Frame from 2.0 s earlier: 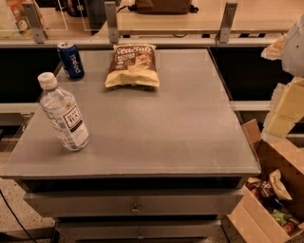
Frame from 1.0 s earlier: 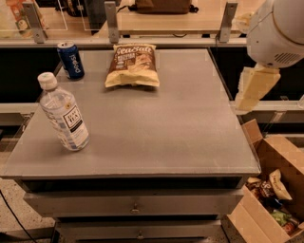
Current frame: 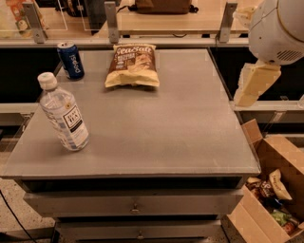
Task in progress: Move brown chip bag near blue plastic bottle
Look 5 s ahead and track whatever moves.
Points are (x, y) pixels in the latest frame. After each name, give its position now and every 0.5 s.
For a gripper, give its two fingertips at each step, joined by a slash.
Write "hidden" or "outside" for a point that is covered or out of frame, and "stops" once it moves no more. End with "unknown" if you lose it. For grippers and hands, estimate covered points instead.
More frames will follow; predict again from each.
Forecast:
brown chip bag: (133, 66) (133, 66) (133, 66) (133, 66) (133, 66) (133, 66) (133, 66) (133, 66) (132, 65) (132, 62) (131, 60)
robot gripper: (238, 106)/(234, 15) (205, 92)/(203, 7) (171, 77)/(172, 0) (158, 71)/(157, 0) (153, 72)/(151, 0) (154, 77)/(149, 5) (155, 85)/(150, 20) (156, 91)/(152, 30) (153, 87)/(150, 41) (148, 77)/(147, 52) (143, 67)/(143, 62)

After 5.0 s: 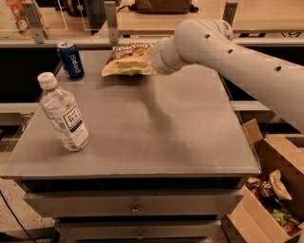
brown chip bag: (131, 60) (128, 61) (127, 67) (127, 76) (132, 88) (135, 99) (135, 103) (129, 108) (123, 113) (123, 115) (122, 116)
robot gripper: (143, 67)/(143, 62) (140, 67)/(141, 62) (142, 72)/(142, 67) (146, 82)/(146, 76) (153, 98)/(153, 91) (158, 113)/(157, 107) (157, 119)/(157, 113) (152, 123)/(151, 117) (147, 128)/(147, 121) stops

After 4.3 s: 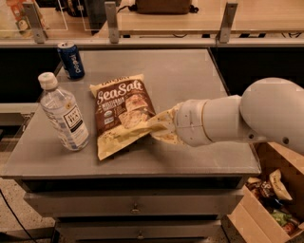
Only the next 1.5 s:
robot gripper: (148, 129)/(147, 123) (147, 130)/(147, 123) (157, 138)/(150, 107) (172, 151)/(155, 83)

